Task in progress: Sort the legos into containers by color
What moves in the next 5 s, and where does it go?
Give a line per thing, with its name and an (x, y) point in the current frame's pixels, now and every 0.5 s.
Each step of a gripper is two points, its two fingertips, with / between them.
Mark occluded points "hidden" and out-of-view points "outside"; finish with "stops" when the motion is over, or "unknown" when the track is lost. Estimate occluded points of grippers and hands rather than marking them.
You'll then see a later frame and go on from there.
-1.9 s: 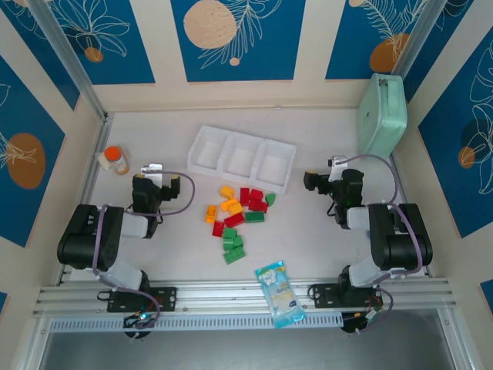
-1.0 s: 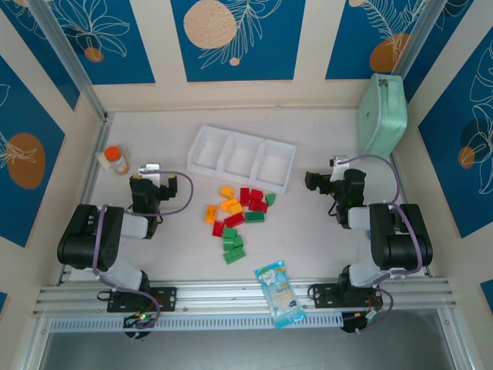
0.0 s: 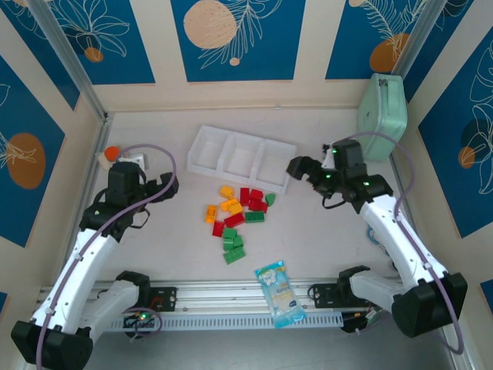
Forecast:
small green lego brick: (270, 199) (270, 199) (270, 199) (270, 199) (276, 202) (279, 203) (279, 203) (279, 203) (281, 200) (276, 174) (280, 165)
robot's left gripper: (143, 185)/(171, 178) (154, 211)/(180, 205) stops
robot's right gripper: (291, 169)/(311, 182) (270, 194)/(289, 204) (266, 194)/(282, 201) (266, 196)/(280, 200) (275, 199)/(288, 202) (275, 198)/(288, 201) (276, 198)/(287, 200) (278, 199)/(288, 200) (283, 205)/(291, 206) (272, 161)/(280, 162) (275, 157)/(292, 158)

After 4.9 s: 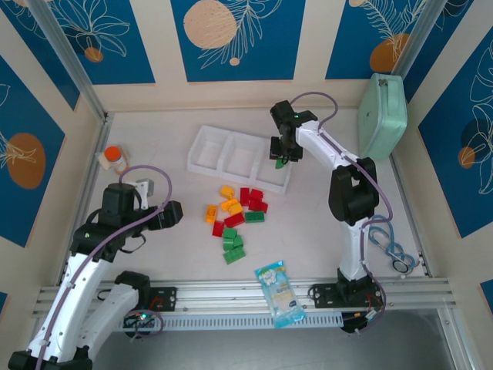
long green lego brick: (234, 255) (234, 255) (234, 255) (234, 255) (235, 255) (235, 253) (236, 252) hidden hidden hidden (269, 161)
robot's left gripper: (152, 212)/(178, 208) (152, 212)/(178, 208) (150, 212)/(177, 208) (137, 218)/(165, 214) (134, 221)/(162, 218) (135, 221)/(162, 218) (140, 217)/(168, 213) (151, 213)/(177, 210) stops
robot's right gripper: (277, 158)/(288, 159) (267, 161)/(293, 164) (234, 225)/(262, 219) (226, 262)/(253, 251) (223, 262)/(248, 251) (227, 261)/(241, 253) (230, 238)/(247, 231) (253, 173)/(267, 165) (266, 163)/(276, 153) (266, 165)/(279, 152) (263, 162)/(284, 150)

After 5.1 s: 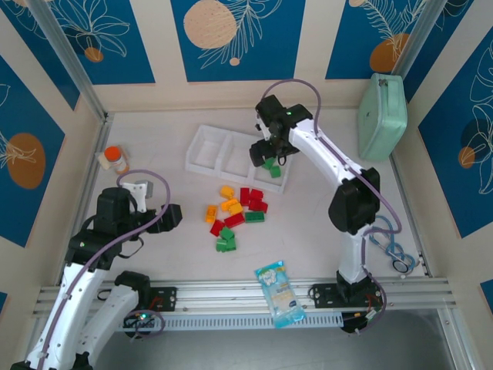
long dark green lego brick: (254, 217) (254, 217) (254, 217) (254, 217) (256, 220) (263, 226) (262, 225) (262, 226) (265, 228) (269, 230) hidden
robot's right gripper: (261, 162)/(285, 153) (249, 210)/(275, 216) (249, 208)/(266, 222) (251, 208)/(265, 221) (256, 212)/(268, 222) (264, 209)/(271, 214) (254, 201)/(273, 211) (252, 218)/(266, 225) (256, 220)/(270, 226) (262, 228)/(275, 234) (261, 209)/(267, 211)

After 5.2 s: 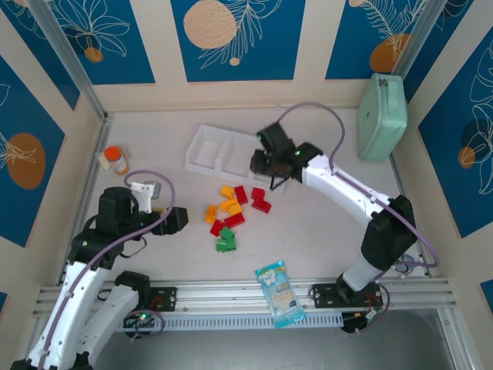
long dark green lego brick: hidden (271, 151) (265, 172) stops
small green lego brick: (221, 245) (221, 245) (221, 245) (221, 245) (221, 245) (221, 245) (218, 247) (212, 250) (208, 252) stops
robot's left gripper: (164, 211)/(187, 212) (182, 221)/(204, 224) (190, 236)/(214, 239) (197, 244)/(220, 247) (199, 246)/(219, 247) (210, 240)/(228, 240) (209, 239)/(224, 239) (202, 241)/(216, 241) (197, 251)/(210, 250) stops
robot's right gripper: (257, 166)/(263, 167) (263, 151)/(268, 151) (257, 155)/(275, 156) (265, 149)/(289, 151) (277, 187)/(300, 190) (278, 187)/(301, 191) (280, 189)/(303, 193) stops

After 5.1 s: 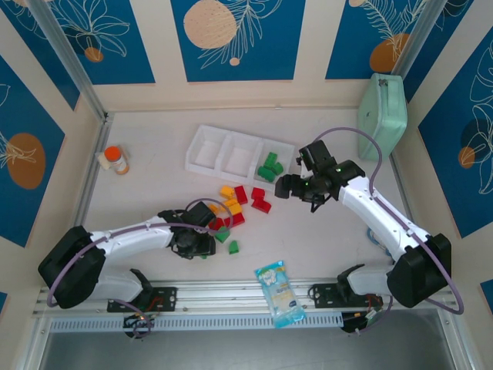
small green lego brick: (204, 253) (200, 246) hidden hidden hidden hidden (274, 177) (274, 177) (274, 177) (274, 177) hidden
robot's left gripper: (196, 252)/(210, 251) (193, 244)/(204, 244) (212, 197)/(221, 198) (256, 167)/(263, 167) (272, 152)/(282, 152) (255, 159)/(280, 159) (197, 196)/(224, 196) (153, 232)/(181, 230) (143, 238)/(172, 235) (142, 238)/(171, 235) (147, 233)/(177, 229)
robot's right gripper: (281, 193)/(305, 196) (283, 194)/(306, 198) (287, 192)/(311, 196) (304, 186)/(328, 194) (307, 185)/(330, 193) (304, 186)/(327, 194) (269, 224)/(296, 227) (234, 254)/(261, 252) (223, 254)/(244, 249) (231, 252)/(241, 249) (241, 225)/(248, 223)

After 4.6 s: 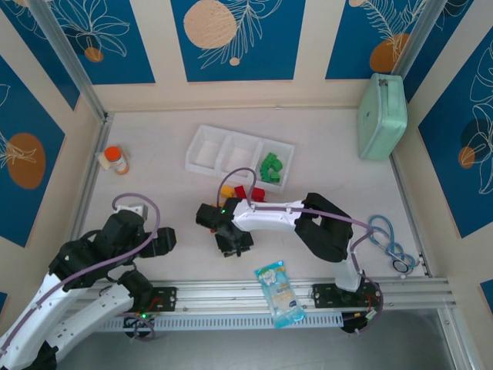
small green lego brick: (235, 248) hidden hidden hidden (279, 159) stops
small green lego brick: hidden (222, 234) (222, 234) (222, 234) (222, 234) (222, 234) (222, 235) (223, 235) (226, 236) (238, 223) (253, 200)
robot's left gripper: (141, 238)/(171, 234) (149, 232)/(179, 228) (155, 229)/(185, 224) (170, 232)/(197, 228) (182, 229)/(208, 226) (198, 231)/(224, 232) (213, 231)/(234, 233) (216, 232)/(234, 235) (223, 233)/(237, 236) (230, 230)/(238, 232) (263, 172)/(271, 174)
robot's right gripper: (234, 252)/(242, 249) (245, 209)/(253, 208) (261, 150)/(268, 151) (262, 149)/(272, 149) (264, 155)/(278, 155) (265, 155)/(291, 157) (288, 178)/(314, 183) (289, 181)/(315, 186) (290, 181)/(316, 187) (300, 177)/(326, 185) (317, 172)/(342, 183)

